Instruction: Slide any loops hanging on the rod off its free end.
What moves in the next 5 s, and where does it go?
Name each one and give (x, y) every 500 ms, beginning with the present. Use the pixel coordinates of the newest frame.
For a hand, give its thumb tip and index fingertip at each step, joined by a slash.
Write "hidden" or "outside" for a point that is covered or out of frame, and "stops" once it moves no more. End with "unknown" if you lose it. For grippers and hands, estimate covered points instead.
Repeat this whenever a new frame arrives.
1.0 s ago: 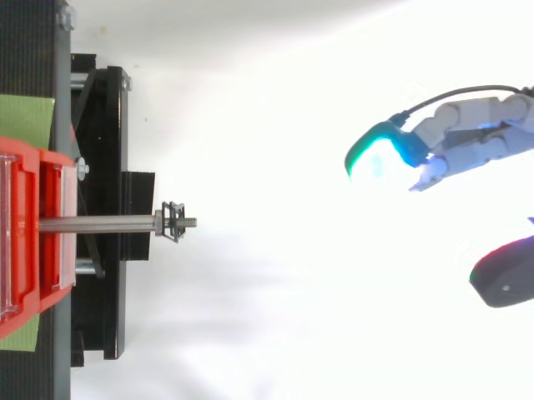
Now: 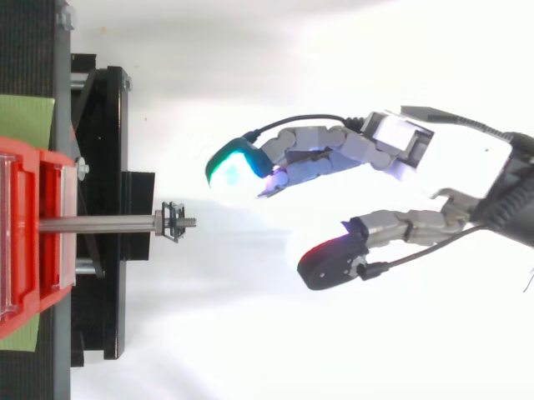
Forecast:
robot hand: (291, 261)/(224, 198) (249, 272)/(182, 209) (208, 283)/(142, 221) (184, 294)/(114, 238) (190, 310)/(104, 253) (193, 273)/(112, 224) (194, 253)/(128, 214) (189, 257)/(145, 228) (180, 254)/(138, 233) (171, 247)/(139, 246) (178, 263)/(149, 267)

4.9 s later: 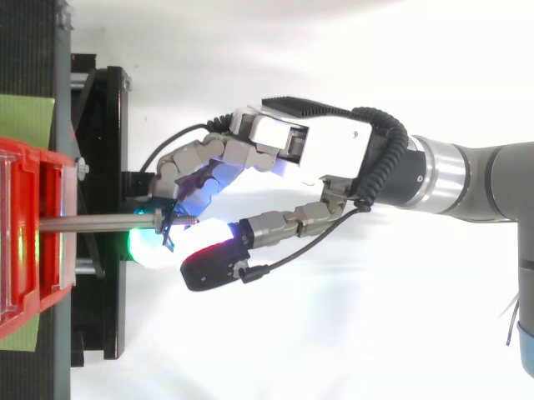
black wire loop: (170, 227) (168, 242) (249, 222) (269, 210) (286, 217) (297, 224) (303, 226) (303, 225) (296, 223) (290, 223) (290, 227)
black wire loop: (177, 223) (181, 232) (260, 214) (280, 202) (300, 209) (359, 242) (373, 249) stops
robot hand: (176, 260)/(148, 264) (185, 277)/(156, 281) (264, 249)/(243, 254) (283, 240)/(267, 246) (294, 253)/(275, 242) (291, 253)/(281, 244) (293, 252)/(289, 247) (294, 251)/(291, 248) (289, 251)/(287, 249) (285, 252)/(283, 250) (285, 256)/(283, 253)

